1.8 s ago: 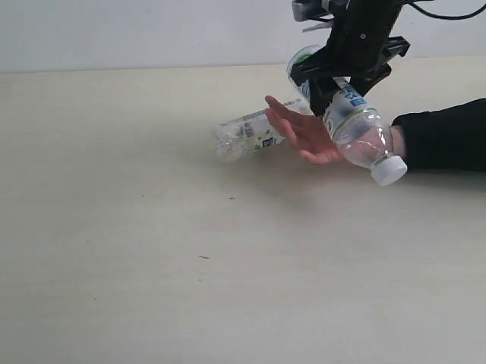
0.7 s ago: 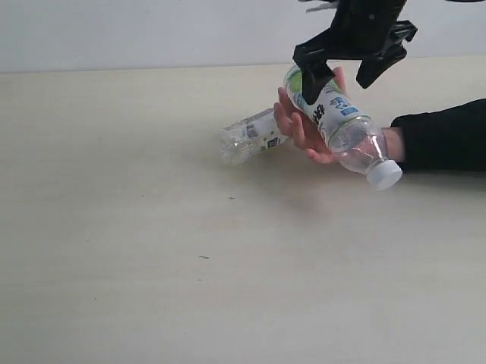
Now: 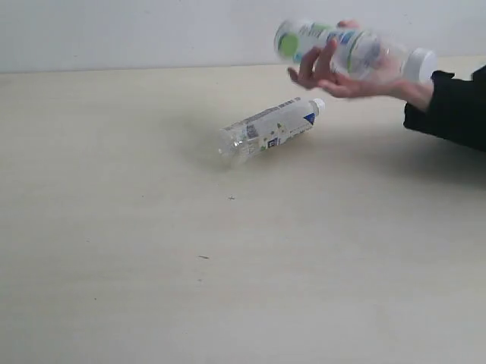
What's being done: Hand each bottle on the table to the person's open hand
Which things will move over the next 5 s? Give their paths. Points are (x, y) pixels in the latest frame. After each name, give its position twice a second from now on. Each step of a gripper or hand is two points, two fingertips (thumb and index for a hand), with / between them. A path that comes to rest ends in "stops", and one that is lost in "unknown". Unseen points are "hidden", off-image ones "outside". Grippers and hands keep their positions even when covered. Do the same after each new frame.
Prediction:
person's hand: (341, 23)/(290, 70) outside outside outside outside outside outside outside outside (331, 67)/(279, 98) (328, 73)/(273, 107)
robot's right gripper: (482, 86)/(484, 86) outside outside outside outside outside outside outside outside outside outside

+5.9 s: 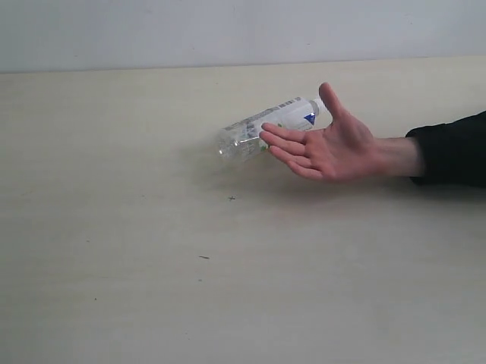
clear bottle with white label: (270, 129) (270, 129) (270, 129) (270, 129) (270, 129) (270, 130) (268, 127) (266, 123) (266, 122) (266, 68) (336, 8)
person's hand: (323, 84)/(263, 125) (323, 86)/(264, 124) (322, 89)/(266, 126) (318, 93)/(267, 128) (319, 94)/(267, 128) (320, 95)/(267, 130) (319, 97)/(267, 131) (319, 97)/(267, 131) (319, 97)/(268, 132) stops
robot's right gripper: outside outside (364, 5)/(364, 5) (323, 53)/(328, 26) (294, 99)/(294, 64) (292, 121)/(283, 85) (285, 135)/(276, 101) (282, 134)/(273, 100) (276, 143)/(269, 109) (272, 120)/(270, 86) outside

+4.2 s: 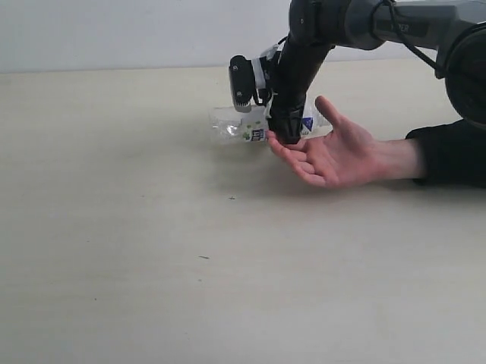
clear bottle with white label: (267, 123) (266, 31) (352, 12) (320, 67) (327, 106) (334, 146) (323, 134) hidden hidden hidden hidden
person's hand: (319, 97)/(268, 133) (317, 98)/(267, 137) (318, 97)/(267, 134) (320, 99)/(268, 131) (324, 102)/(270, 128) (328, 105)/(272, 126) (327, 99)/(267, 126) outside outside outside outside
robot's right gripper: (274, 141)/(269, 109) (265, 55)/(276, 16) outside (306, 89)/(347, 70) (312, 147)/(352, 131) (304, 159)/(353, 139) (339, 101)/(379, 83) (478, 152)/(479, 152) outside outside outside

